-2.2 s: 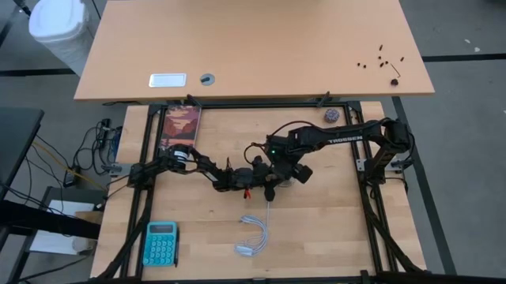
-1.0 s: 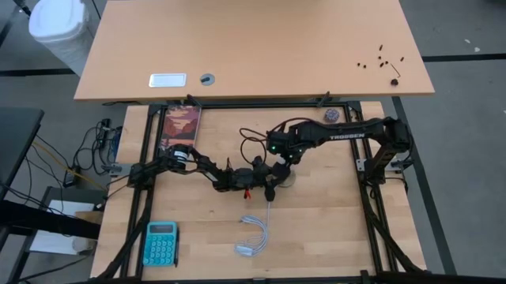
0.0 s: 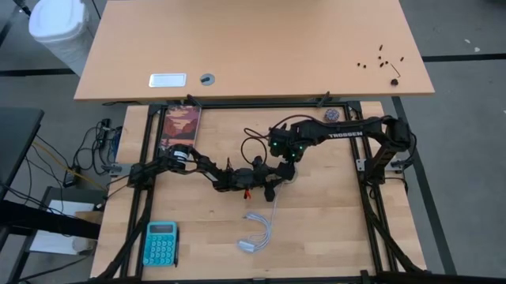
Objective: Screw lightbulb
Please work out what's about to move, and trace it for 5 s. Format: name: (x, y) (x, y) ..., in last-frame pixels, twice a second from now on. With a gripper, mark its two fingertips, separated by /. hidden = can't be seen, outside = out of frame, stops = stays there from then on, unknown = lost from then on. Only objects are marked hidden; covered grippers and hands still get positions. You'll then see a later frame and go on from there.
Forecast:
robot's left gripper: (282, 172)/(285, 180) (280, 167)/(284, 175) (285, 161)/(292, 173) (288, 164)/(292, 173) (287, 164)/(291, 172) (287, 164)/(291, 172) (288, 165)/(292, 173) (289, 168)/(292, 176) stops

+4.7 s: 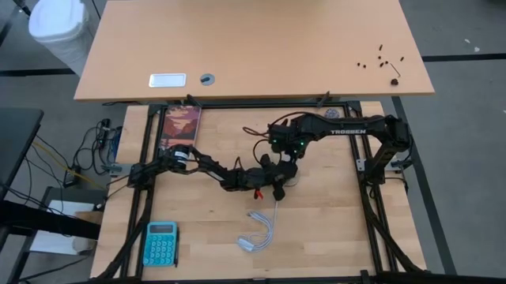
robot's right gripper: (286, 170)/(292, 155) (283, 171)/(293, 159) (285, 171)/(291, 161) (286, 173)/(283, 162) (291, 174)/(280, 165) (286, 179)/(276, 165) (299, 174)/(298, 158) (299, 173)/(306, 161) (293, 175)/(302, 164) (300, 169)/(310, 159) (294, 173)/(301, 161)

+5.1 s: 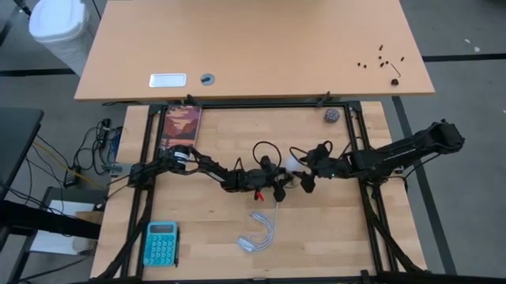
robot's right gripper: (292, 172)/(299, 159) (308, 160)/(317, 149) (292, 179)/(296, 166) (297, 166)/(303, 154) (301, 173)/(304, 159) (290, 177)/(293, 163) (304, 164)/(310, 152) (298, 172)/(301, 159) (286, 176)/(290, 163) (304, 163)/(311, 151) (294, 176)/(297, 162)

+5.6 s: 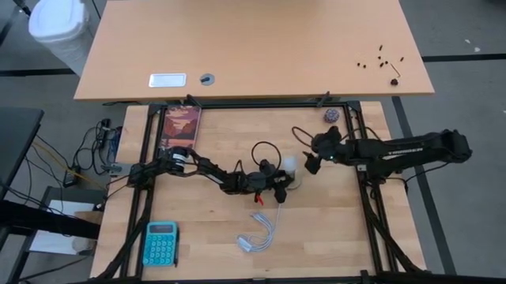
robot's right gripper: (303, 152)/(312, 140) (292, 174)/(294, 161) (297, 162)/(301, 150) (299, 175)/(302, 163) (289, 177)/(291, 162) (286, 177)/(286, 162) (286, 177)/(285, 164) (289, 177)/(285, 165) (292, 176)/(283, 165) (300, 173)/(293, 159) (305, 180)/(304, 166)

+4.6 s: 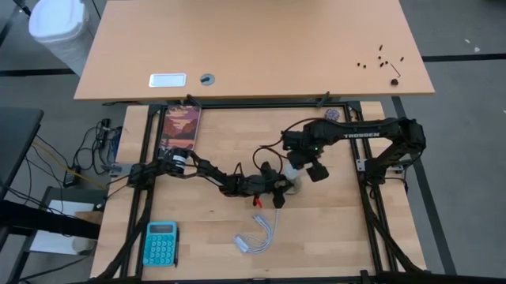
white light bulb: (292, 171) (291, 171) (290, 170) (288, 151) (277, 130) (268, 121) (260, 112) (263, 115) (264, 118) (263, 116) (261, 114)
lamp socket base with white cord: (290, 183) (290, 183) (290, 182) (290, 181) (289, 175) (287, 172) (285, 170) stops
robot's left gripper: (289, 178)/(292, 186) (289, 178)/(292, 186) (289, 177)/(292, 185) (288, 177)/(292, 185) (287, 171)/(291, 178) (287, 169)/(291, 178) (284, 163)/(291, 176) (279, 161)/(284, 175) (269, 157)/(274, 171) (249, 149)/(252, 165) (221, 162)/(222, 174)
robot's right gripper: (308, 173)/(301, 159) (302, 180)/(302, 166) (291, 178)/(293, 164) (302, 165)/(306, 151) (306, 166)/(314, 156) (303, 173)/(309, 163) (305, 175)/(309, 165) (306, 164)/(310, 153) (300, 153)/(306, 142) (297, 149)/(304, 137) (298, 162)/(304, 149)

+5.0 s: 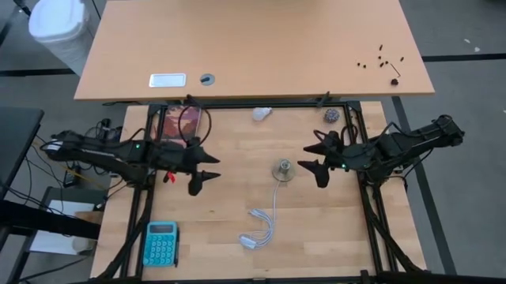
robot's left gripper: (221, 162)/(222, 174) (216, 165)/(218, 176) (215, 166)/(219, 174) (220, 155)/(222, 167) (210, 154)/(210, 164) (209, 160)/(210, 169) (204, 166)/(206, 176) (202, 162)/(203, 171) (199, 157)/(198, 167) stops

